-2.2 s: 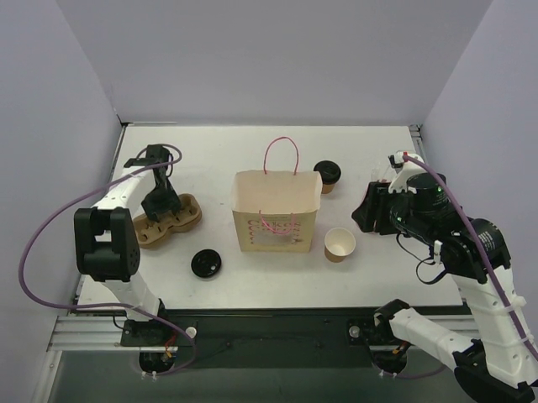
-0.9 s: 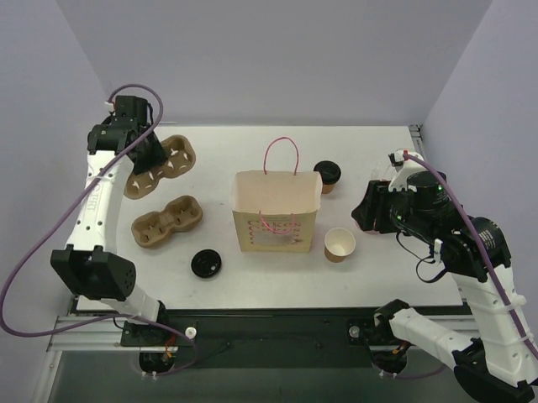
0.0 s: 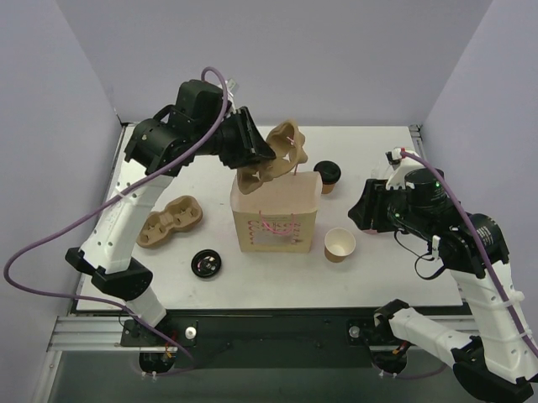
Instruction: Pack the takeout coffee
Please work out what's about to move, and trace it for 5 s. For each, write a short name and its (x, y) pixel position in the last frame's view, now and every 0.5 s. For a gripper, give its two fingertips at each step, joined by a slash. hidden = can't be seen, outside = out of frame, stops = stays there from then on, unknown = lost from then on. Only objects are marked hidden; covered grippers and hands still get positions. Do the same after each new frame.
brown pulp cup carrier: (272, 157) (274, 172) (272, 181) (274, 187) (275, 191) (276, 192) (279, 195) (277, 204) hidden hidden hidden
robot's left gripper: (262, 159)/(274, 154) (266, 174)/(278, 169) (264, 183)/(277, 179) (266, 189)/(279, 187) (269, 191)/(283, 190) (268, 192)/(282, 192) (271, 193)/(284, 193) (265, 202)/(283, 202) (268, 185)/(290, 186) (245, 163)/(268, 162) (206, 195)/(226, 197)
robot's right gripper: (351, 213)/(364, 212) (352, 213)/(365, 213) (354, 214)/(367, 214) (354, 214)/(367, 214) (358, 218)/(371, 217) (358, 221)/(371, 221) (360, 223)/(373, 223) (361, 226)/(375, 225) (361, 225)/(374, 225) (356, 214)/(369, 215) (346, 203)/(359, 206)

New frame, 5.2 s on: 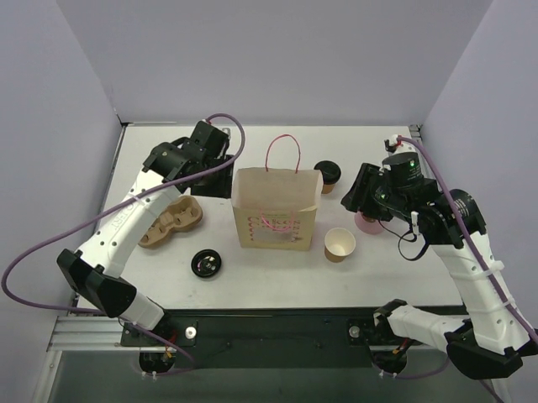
coffee cup with black lid: (327, 176) (327, 176) (327, 176) (327, 176) (327, 176) (327, 176) (327, 176) (329, 176) (336, 164) (336, 140) (308, 157)
robot's left gripper: (210, 194)/(229, 195) (220, 182)/(237, 183) (238, 184)/(238, 184) (230, 188)/(234, 189) (214, 185)/(234, 188) (202, 187)/(223, 189) (198, 188)/(220, 190) (196, 188)/(218, 190) (206, 180)/(227, 183) (222, 176)/(241, 178) (226, 177)/(241, 178)
robot's right gripper: (344, 202)/(357, 206) (343, 202)/(355, 206) (348, 203)/(361, 207) (353, 164)/(375, 168) (329, 158)/(354, 160) (319, 162)/(342, 164) (318, 165)/(341, 166) (318, 168)/(337, 169) (324, 159)/(344, 159) (344, 125)/(370, 124) (292, 175)/(313, 161)

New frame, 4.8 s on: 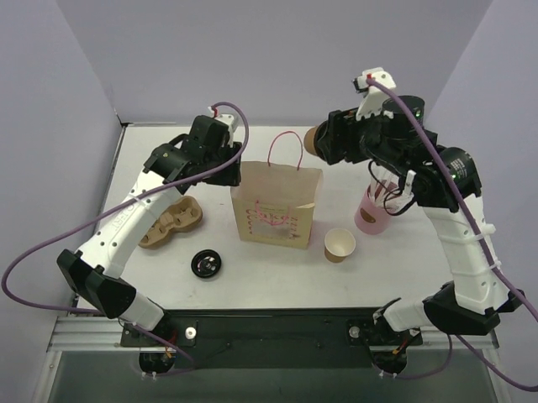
paper bag with pink handles: (275, 204) (274, 205) (274, 208) (273, 210) (275, 216) stops
coffee cup with black lid: (321, 140) (291, 179) hidden hidden hidden hidden hidden hidden hidden hidden hidden
robot's left gripper: (224, 176)/(240, 178) (227, 180)/(242, 182) (224, 183)/(239, 184) (226, 191)/(238, 193) (244, 188)/(244, 188) (244, 201)/(244, 201) (247, 204)/(247, 204) (245, 208)/(247, 210) (221, 213)/(234, 219) (227, 222)/(239, 226) (236, 222)/(236, 222)
robot's right gripper: (320, 143)/(345, 135) (284, 185)/(303, 168) (272, 212)/(289, 191) (270, 221)/(286, 199) (273, 212)/(289, 190) (282, 231)/(295, 209) (282, 237)/(292, 214) (276, 235)/(285, 213) (271, 233)/(280, 211) (272, 231)/(281, 209) (278, 231)/(284, 209)

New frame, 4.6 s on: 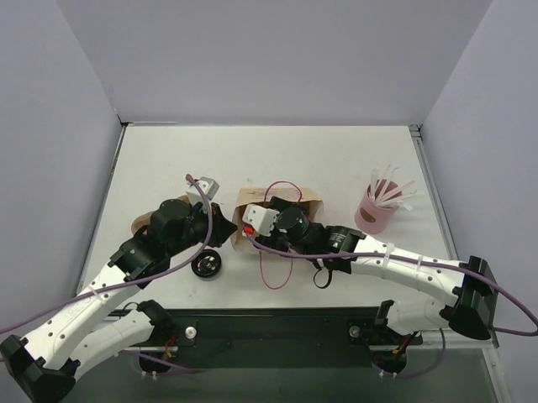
robot's right gripper: (272, 230)/(281, 209) (277, 232)/(282, 210) (276, 230)/(278, 208) (287, 225)/(287, 204) (293, 227)/(293, 206) (292, 224)/(292, 204) (293, 223)/(293, 202) (294, 223)/(294, 203) (293, 223)/(295, 203) (285, 220)/(288, 199) (279, 231)/(281, 210)

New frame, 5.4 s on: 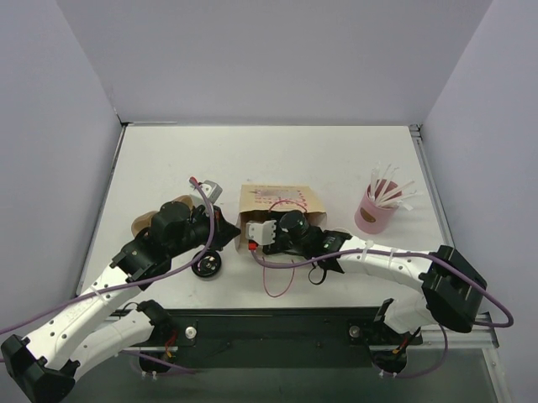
robot's left gripper: (240, 230)/(240, 230) (240, 230)/(240, 230) (241, 231)/(241, 231) (242, 231)/(242, 231) (242, 231)/(242, 231) (242, 231)/(242, 231) (242, 232)/(242, 232) (243, 233)/(243, 233) (246, 227)/(246, 227) (247, 220)/(247, 220) (249, 217)/(249, 217)
robot's right gripper: (279, 228)/(281, 208) (283, 225)/(285, 205) (294, 226)/(296, 206) (296, 225)/(298, 205) (295, 224)/(298, 205) (291, 219)/(295, 200) (290, 217)/(294, 198) (288, 215)/(292, 195) (291, 223)/(296, 198) (293, 222)/(297, 195) (293, 218)/(298, 192)

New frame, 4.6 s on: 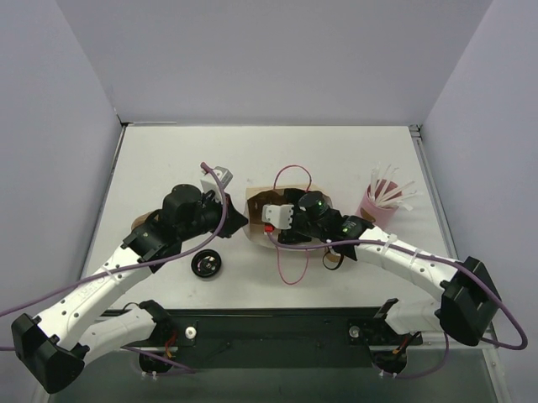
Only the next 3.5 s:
paper bag with pink handles: (287, 217) (287, 211) (281, 201) (277, 190) (275, 179) stops
robot's left gripper: (247, 219)/(247, 219) (248, 215)/(248, 215) (244, 204)/(244, 204) (237, 185)/(243, 185) (235, 167)/(249, 168) (228, 175)/(253, 182) (227, 188)/(248, 199) (230, 192)/(250, 204)
robot's right gripper: (294, 222)/(298, 196) (291, 215)/(298, 188) (287, 189)/(303, 163) (300, 174)/(326, 154) (312, 177)/(341, 165) (322, 188)/(356, 182) (317, 202)/(347, 204) (319, 202)/(349, 205)

